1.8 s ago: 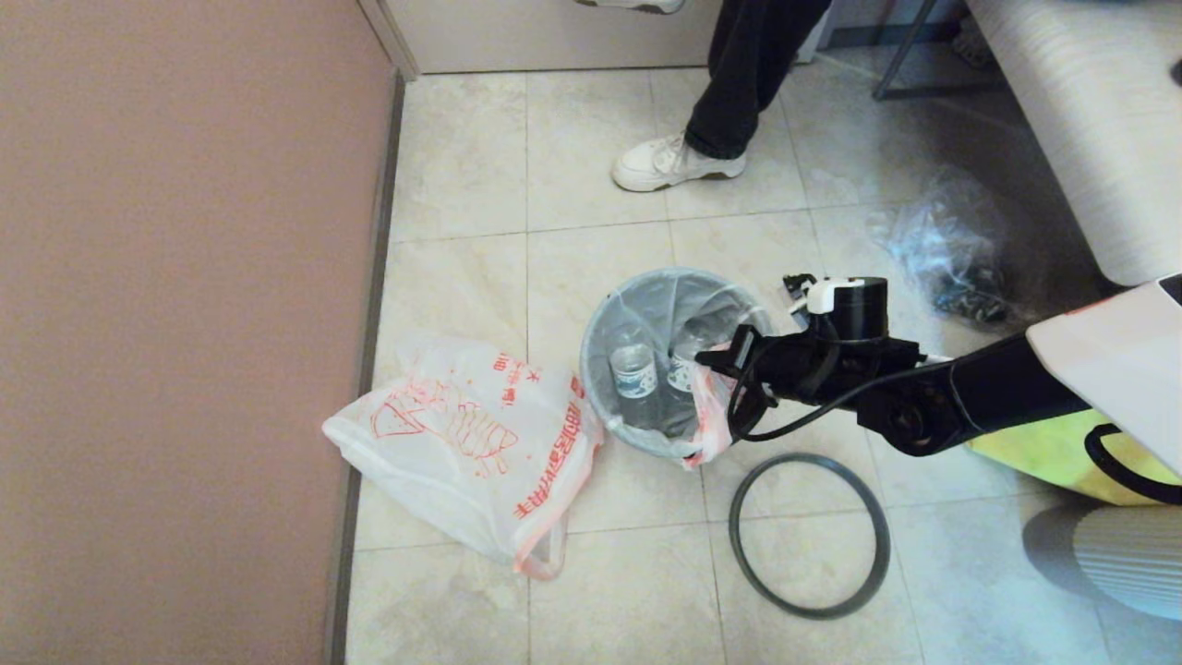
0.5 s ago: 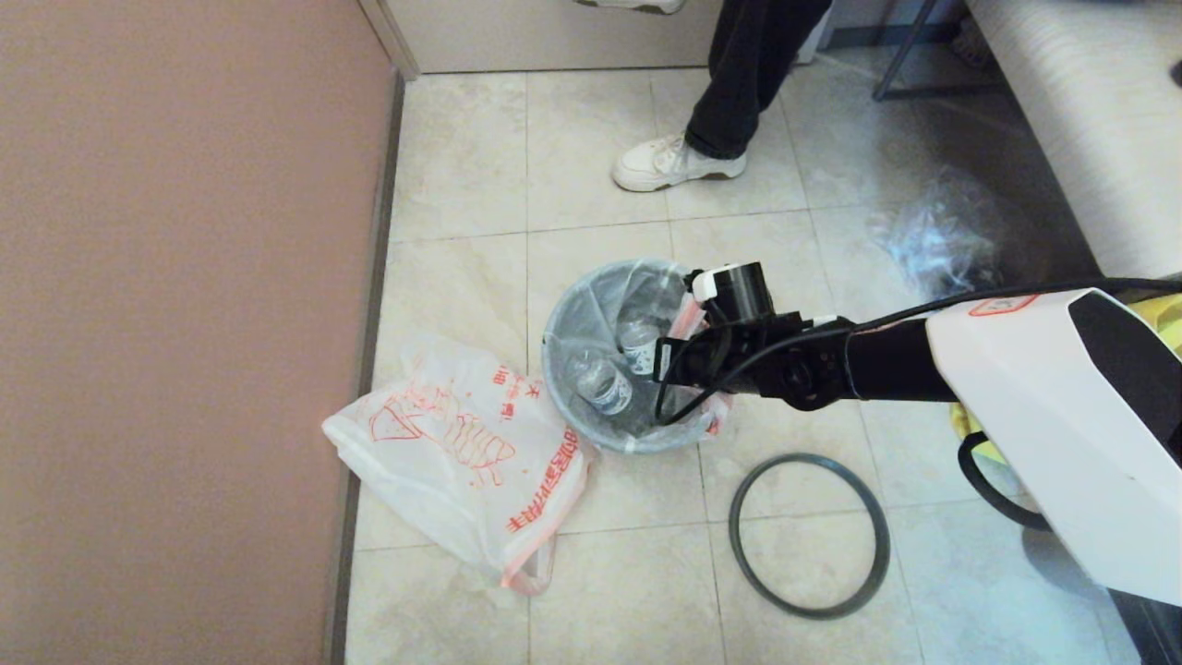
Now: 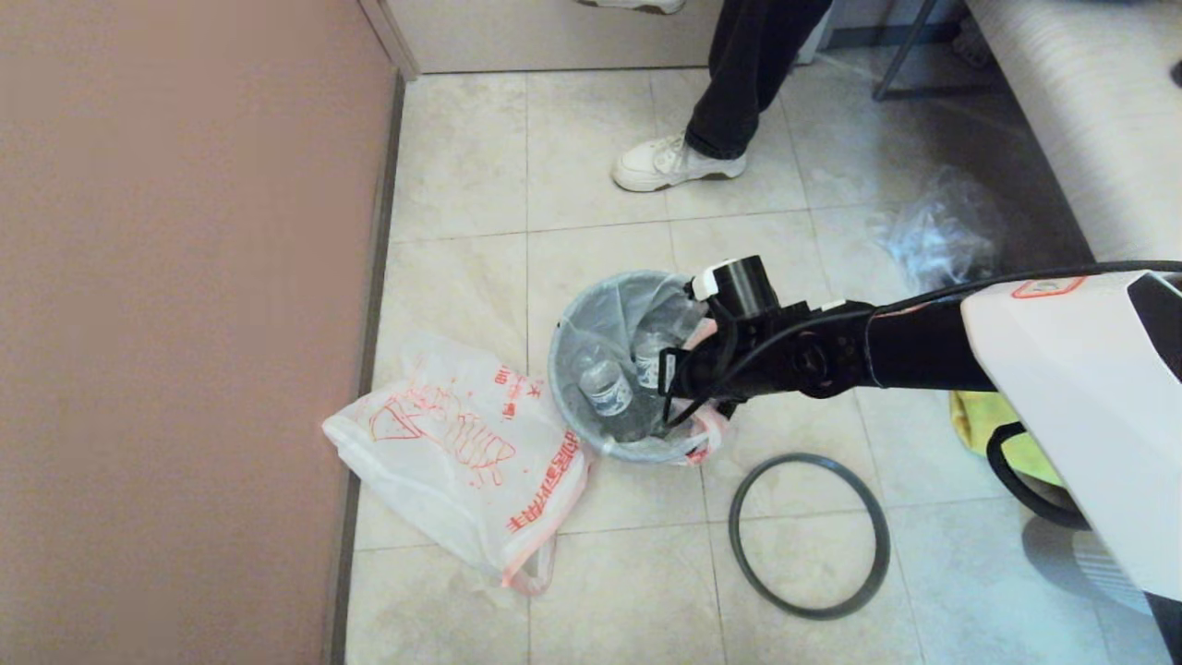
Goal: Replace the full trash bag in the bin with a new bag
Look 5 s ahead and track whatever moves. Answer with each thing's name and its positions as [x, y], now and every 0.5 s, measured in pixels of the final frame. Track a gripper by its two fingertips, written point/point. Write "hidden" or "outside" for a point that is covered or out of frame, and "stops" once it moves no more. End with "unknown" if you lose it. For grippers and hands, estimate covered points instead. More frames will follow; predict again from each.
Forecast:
robot's left gripper: outside outside outside outside outside outside outside outside outside [47, 633]/[50, 634] [308, 359]/[309, 360]
robot's right gripper: [666, 380]/[667, 381] [673, 377]/[675, 378] [683, 369]/[684, 370] [674, 366]/[675, 366] [665, 355]/[667, 355] [656, 355]/[657, 355] [647, 348]/[649, 349] [652, 362]/[654, 363] stops

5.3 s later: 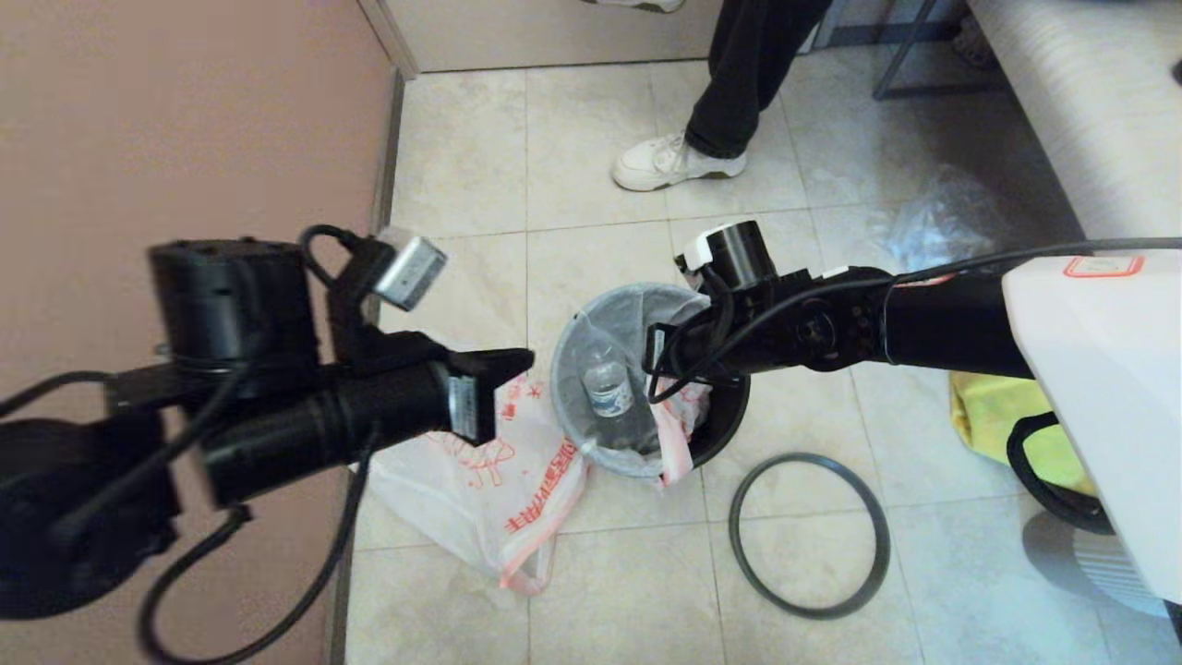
black round trash bin: [650, 381] [650, 381] [647, 382] [647, 378] [648, 373] [648, 371] [648, 371] [647, 378] [650, 399] [663, 403] [669, 405]
white plastic bag with bottles: [632, 382] [632, 382] [628, 384] [629, 381] [631, 377] [632, 375] [632, 375] [631, 381] [633, 398] [644, 398] [652, 395]
robot's left gripper: [529, 357]/[530, 357] [576, 383]/[577, 383] [591, 409]/[591, 410] [601, 415]/[602, 415] [604, 380]/[605, 380] [558, 383]/[571, 387] [527, 364]/[574, 371] [544, 368]/[578, 373] [567, 374]/[574, 375] [581, 378]/[588, 379] [595, 380]/[601, 382]
robot's right gripper: [652, 363]/[653, 363] [650, 366]/[652, 366] [652, 361]/[653, 362] [645, 361]/[647, 361] [654, 360]/[655, 361] [659, 365]/[661, 365] [659, 367]/[660, 368] [657, 366]/[658, 367] [655, 364]/[656, 364] [649, 343]/[650, 343] [643, 298]/[644, 299]

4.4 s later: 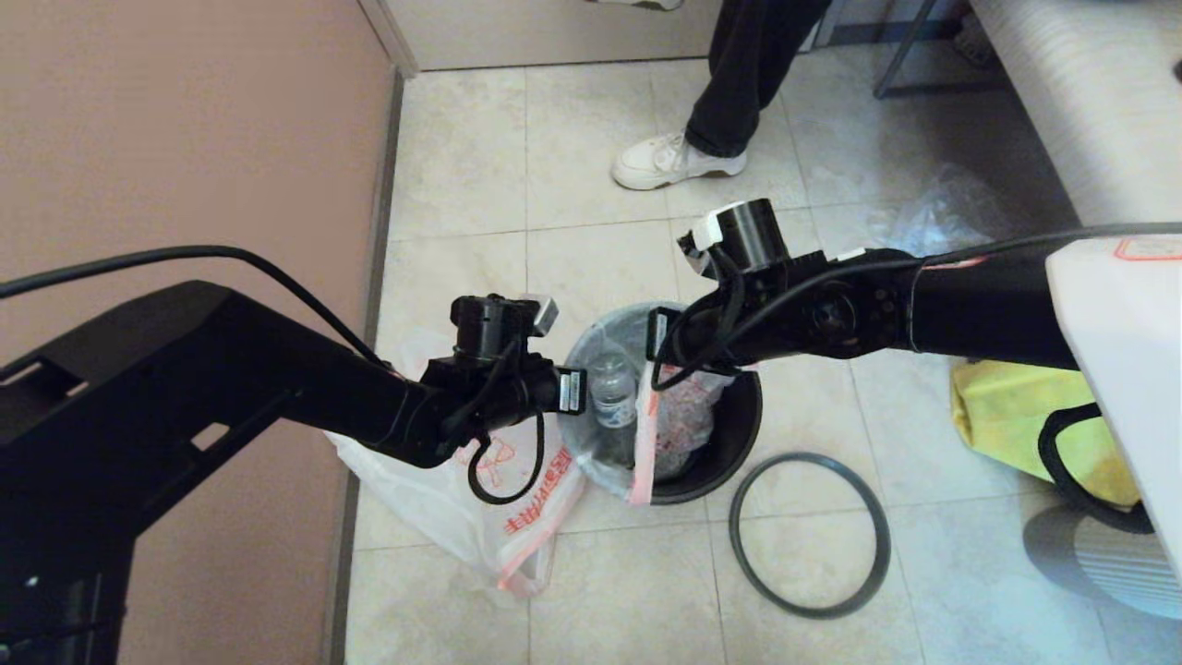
white plastic bag with bottles: [643, 399] [650, 396] [658, 393] [659, 391] [665, 379] [688, 345] [694, 342] [665, 401] [670, 411] stops
robot's left gripper: [577, 376]/[584, 378] [594, 383]/[601, 385] [596, 374]/[605, 376] [581, 345]/[629, 352] [543, 303]/[616, 307] [518, 337]/[536, 339] [469, 408]/[471, 408] [461, 425]/[463, 425] [468, 423]/[470, 424] [492, 392]/[494, 392] [495, 366]/[496, 366]
robot's right gripper: [650, 349]/[651, 349] [642, 308]/[643, 309] [657, 276]/[658, 277] [662, 287]/[663, 287] [678, 268]/[680, 269] [767, 233]/[769, 234] [1082, 40]/[1083, 41] outside [1139, 278]/[1142, 279] [850, 460]/[910, 462] [766, 507]/[854, 516]

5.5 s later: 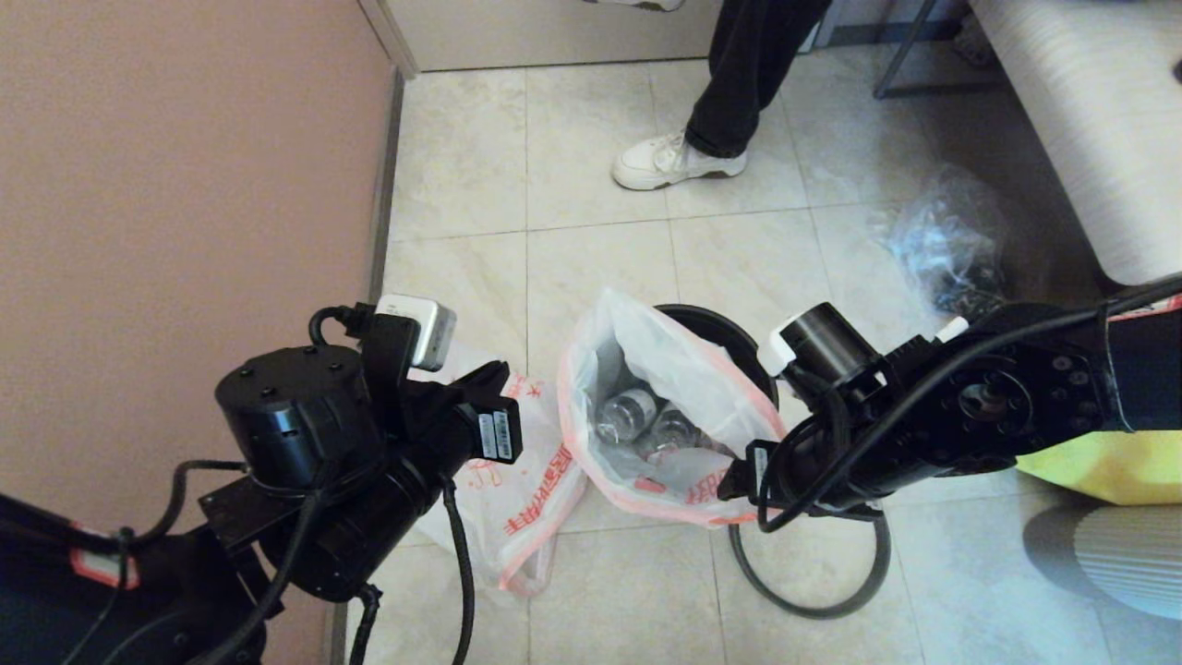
white plastic bag with bottles: [672, 417] [670, 421] [668, 425] [666, 423] [663, 421] [691, 375] [748, 306] [850, 205] [933, 178] [949, 264] [921, 330]
robot's left gripper: [502, 368]/[503, 369] [504, 356]/[506, 356] [507, 358]/[509, 359] [512, 365]/[514, 365] [515, 373]/[517, 373] [517, 376]/[518, 377] [517, 377]/[518, 377] [523, 383]/[525, 383] stops
robot's right gripper: [720, 492]/[810, 503] [731, 488]/[792, 495] [762, 504]/[763, 504] [758, 503]/[760, 504] [734, 493]/[735, 494] [760, 407]/[760, 409] [842, 236]/[841, 239] outside outside [1082, 75]/[1082, 77] [977, 215]/[978, 216]

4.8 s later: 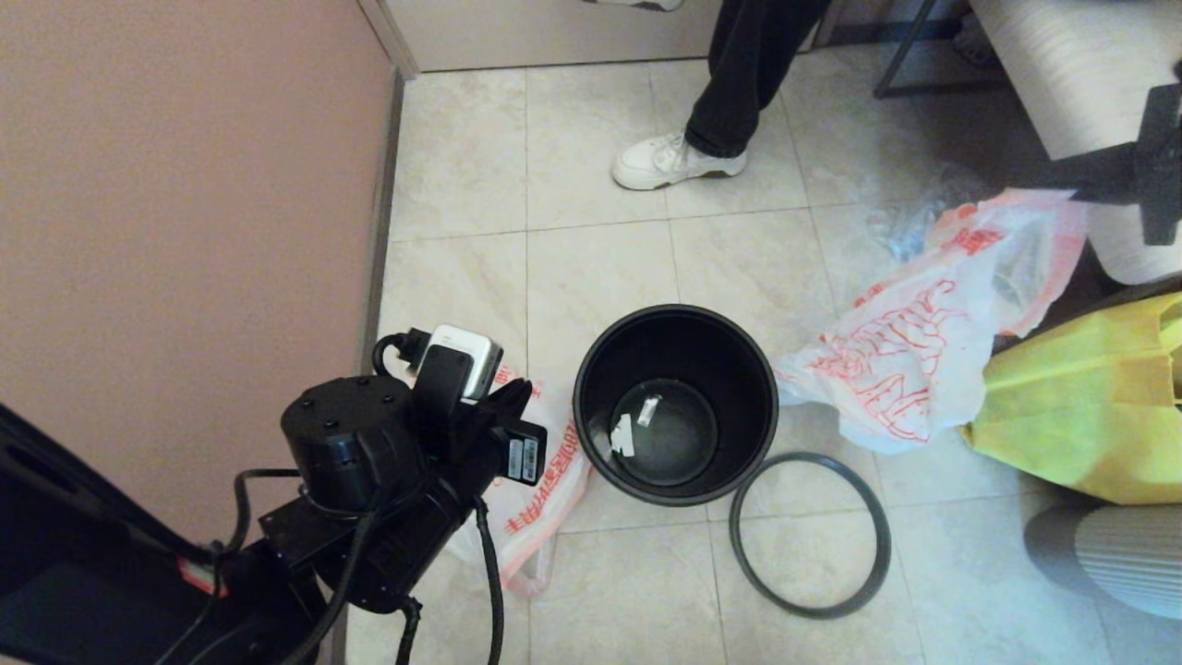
white plastic bag with bottles: [929, 323] [909, 341] [896, 360] [923, 383] [939, 393] stops
robot's left gripper: [525, 387]/[526, 387] [527, 384]/[529, 384] [523, 372]/[524, 373] [510, 341]/[512, 342] [491, 334]/[492, 334] [452, 327]/[454, 328] [441, 326]/[443, 326] [453, 338]/[455, 338] [462, 355]/[464, 355] [487, 398]/[489, 398] [507, 489]/[509, 489]
robot's right gripper: [1012, 179]/[1012, 180] [950, 262]/[951, 263] [954, 321]/[998, 345] [1017, 424]/[1122, 441] [1118, 501]/[1123, 502] outside outside outside outside stops

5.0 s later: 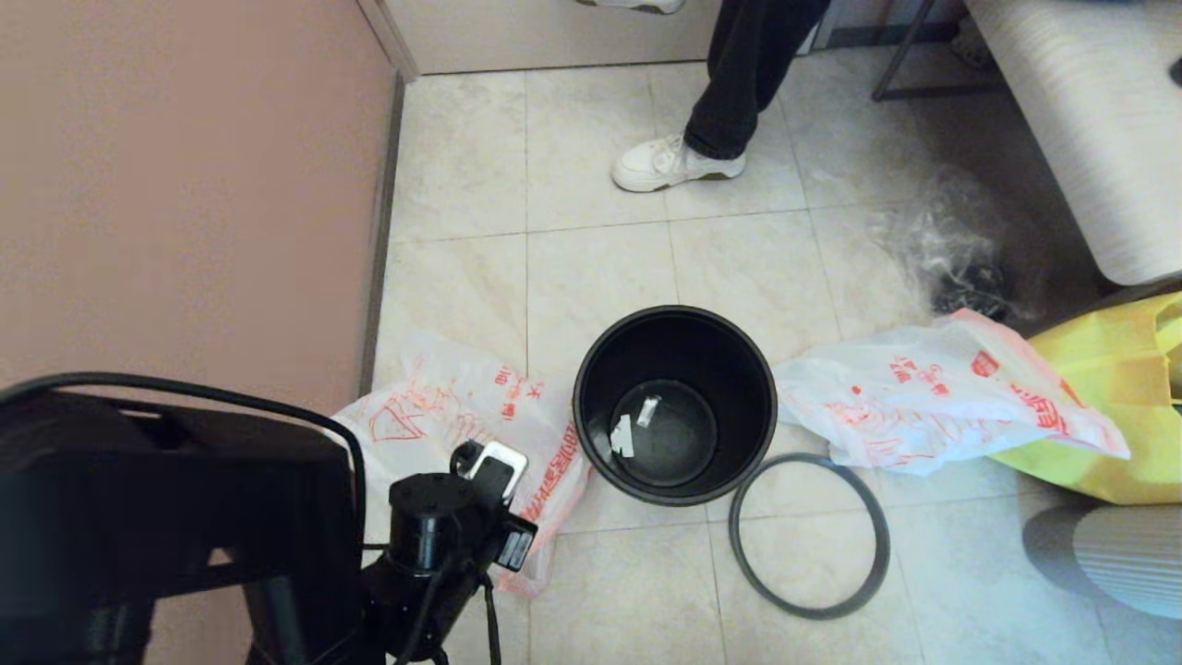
empty white plastic bag with red print: [469, 458] [469, 458] [469, 458] [469, 456] [471, 449] [471, 442] [470, 437] [468, 429] [466, 421] [463, 398] [462, 357]
robot's left gripper: [507, 489]/[509, 489] [491, 545]/[515, 566] [489, 536]/[528, 578] [477, 518]/[521, 564] [491, 489]/[535, 534] [506, 468]/[550, 512] [501, 459]/[538, 494] [509, 481]/[509, 481] [485, 466]/[486, 466] [468, 398]/[469, 398] [429, 316]/[431, 316]

